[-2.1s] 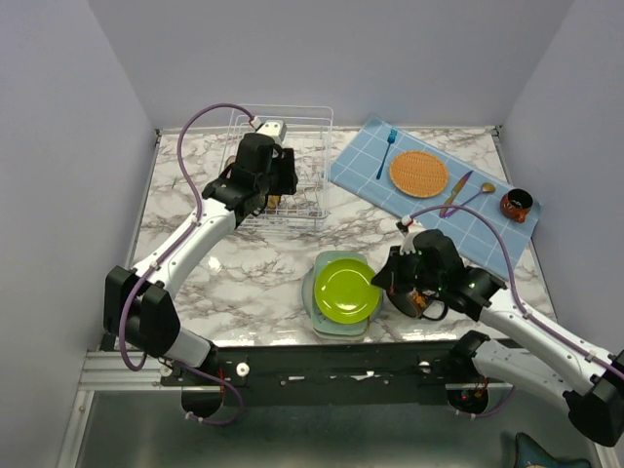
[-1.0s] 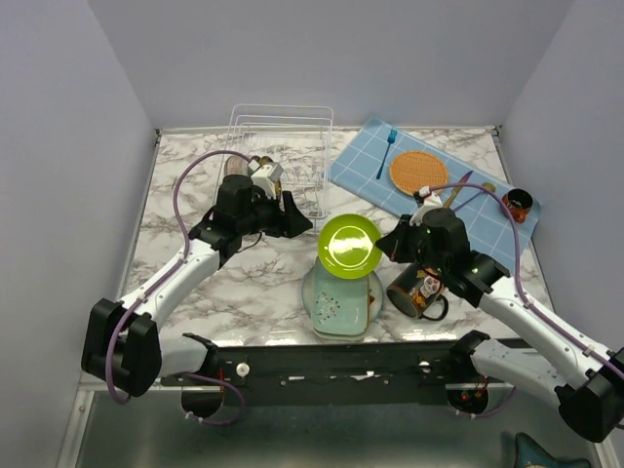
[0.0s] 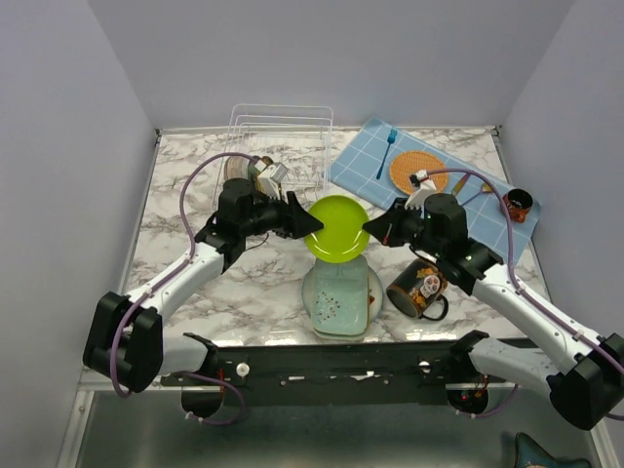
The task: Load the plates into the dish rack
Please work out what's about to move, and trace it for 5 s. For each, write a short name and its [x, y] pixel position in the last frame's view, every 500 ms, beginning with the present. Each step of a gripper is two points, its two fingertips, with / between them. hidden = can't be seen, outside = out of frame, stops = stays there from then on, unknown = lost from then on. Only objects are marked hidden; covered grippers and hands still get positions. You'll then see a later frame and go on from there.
lime green round plate: [336, 229] [336, 228] [328, 196] [295, 162] [272, 158] [277, 170] [279, 178] [280, 182] stops
robot's left gripper: [313, 220]/[323, 224] [323, 222]/[323, 222] [323, 203]/[323, 203] [267, 137]/[267, 137] [267, 151]/[267, 151] [261, 155]/[261, 155] [266, 163]/[266, 163] [269, 168]/[269, 168] [271, 175]/[271, 175] [271, 179]/[271, 179] [271, 181]/[271, 181]
robot's right gripper: [365, 225]/[365, 225] [363, 225]/[368, 224] [403, 205]/[428, 207] [406, 220]/[433, 224] [404, 232]/[430, 236] [404, 234]/[431, 239] [407, 237]/[434, 242] stops

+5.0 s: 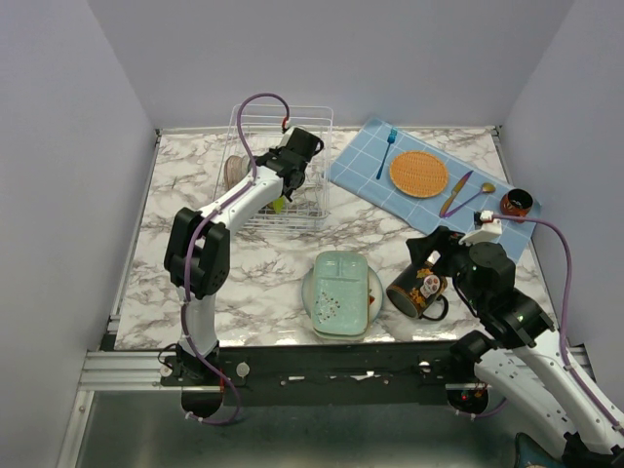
lime green round plate: [281, 187] [281, 186] [281, 185] [280, 185] [275, 185] [275, 169] hidden hidden hidden hidden hidden
robot's left gripper: [271, 181]/[271, 181] [272, 180]/[272, 180] [271, 179]/[272, 180] [268, 179]/[270, 180] [266, 179]/[266, 179] [268, 161]/[268, 161] [241, 134]/[241, 134] [204, 143]/[204, 143] [189, 155]/[189, 155] [192, 149]/[192, 149] [197, 151]/[197, 151]

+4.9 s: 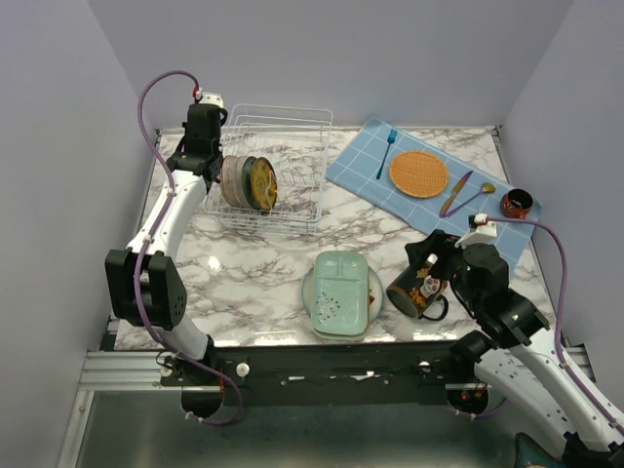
lime green round plate: hidden [215, 168] [220, 172] [225, 177] stops
robot's left gripper: [194, 150]/[194, 150] [201, 153]/[201, 153] [210, 163]/[210, 163] [213, 167]/[213, 167] [216, 175]/[216, 175] [213, 176]/[218, 178] [209, 174]/[217, 176] [204, 151]/[215, 153] [236, 165]/[254, 166] [290, 221]/[307, 224] [301, 255]/[316, 258]
robot's right gripper: [408, 244]/[435, 250] [409, 244]/[436, 250] [409, 245]/[436, 250] [409, 245]/[436, 250] [409, 245]/[436, 250] [409, 245]/[436, 250] [409, 245]/[436, 250] [409, 245]/[436, 250] [392, 250]/[420, 252] [369, 267]/[391, 263] [353, 286]/[373, 281]

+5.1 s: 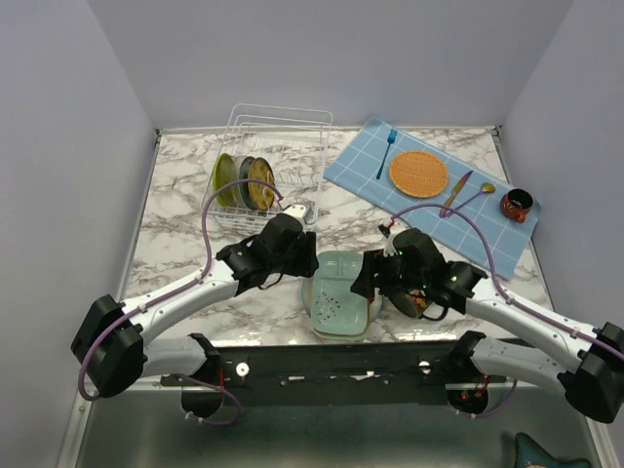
robot's left gripper: [302, 261]/[317, 264] [308, 270]/[323, 274] [310, 271]/[325, 275] [309, 273]/[324, 277] stops

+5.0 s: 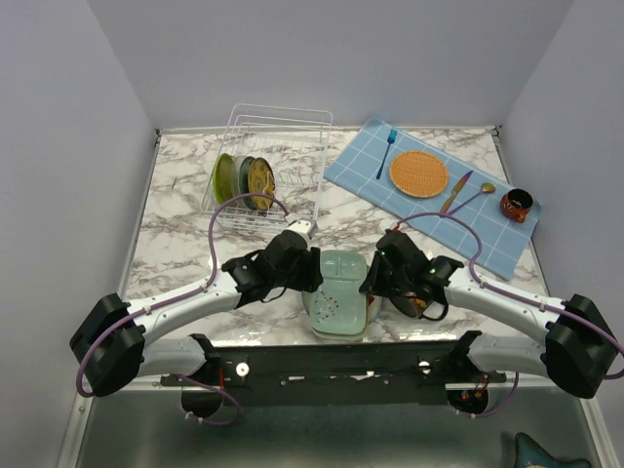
mint green rectangular divided plate: [339, 292] [338, 292] [340, 293] [343, 296] [344, 296] [343, 293] [341, 289] [337, 286] [335, 285] [337, 279] [339, 252]
robot's left gripper: [307, 275]/[322, 280] [307, 276]/[322, 280] [309, 267]/[324, 272] [309, 261]/[326, 266] [307, 277]/[325, 281] [310, 286]/[328, 290] [315, 289]/[331, 291] [319, 287]/[332, 290] [320, 286]/[324, 287] [321, 286]/[324, 286] [326, 264]/[328, 265]
robot's right gripper: [361, 290]/[365, 291] [364, 290]/[364, 290] [366, 290]/[366, 290] [367, 292]/[367, 292] [369, 293]/[369, 293] [369, 291]/[369, 291] [367, 287]/[367, 287] [361, 285]/[361, 285] [357, 284]/[357, 284] [363, 244]/[376, 248] [387, 238]/[404, 242]

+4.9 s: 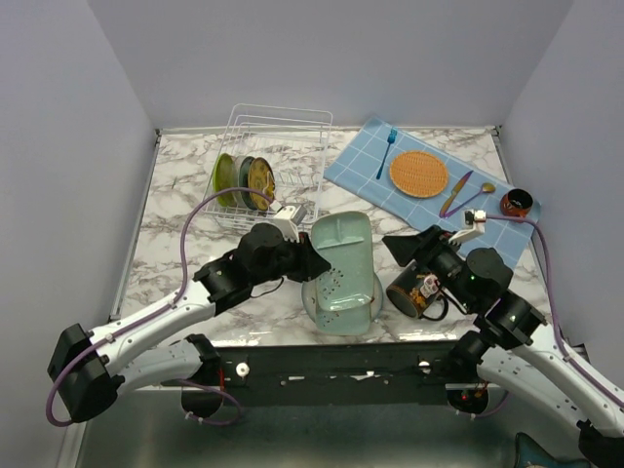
mint green rectangular divided plate: [343, 261] [323, 214] [314, 189] [323, 202] [331, 216] [333, 219] [334, 220] [322, 210] [291, 180] [260, 151] [256, 152]
robot's left gripper: [328, 264]/[330, 264] [322, 251]/[324, 251] [294, 181]/[296, 181] [306, 222]/[307, 222] [316, 216]/[318, 216] [317, 219]/[318, 219] [318, 215]/[320, 216] [312, 217]/[314, 218] [264, 140]/[266, 140] [251, 136]/[253, 137] [249, 142]/[251, 143]
robot's right gripper: [385, 236]/[402, 240] [383, 243]/[402, 246] [380, 245]/[401, 246] [373, 233]/[399, 235] [362, 235]/[387, 236] [353, 236]/[376, 237] [349, 239]/[372, 240] [389, 230]/[417, 237] [397, 236]/[426, 244] [397, 241]/[425, 249] [398, 247]/[426, 254]

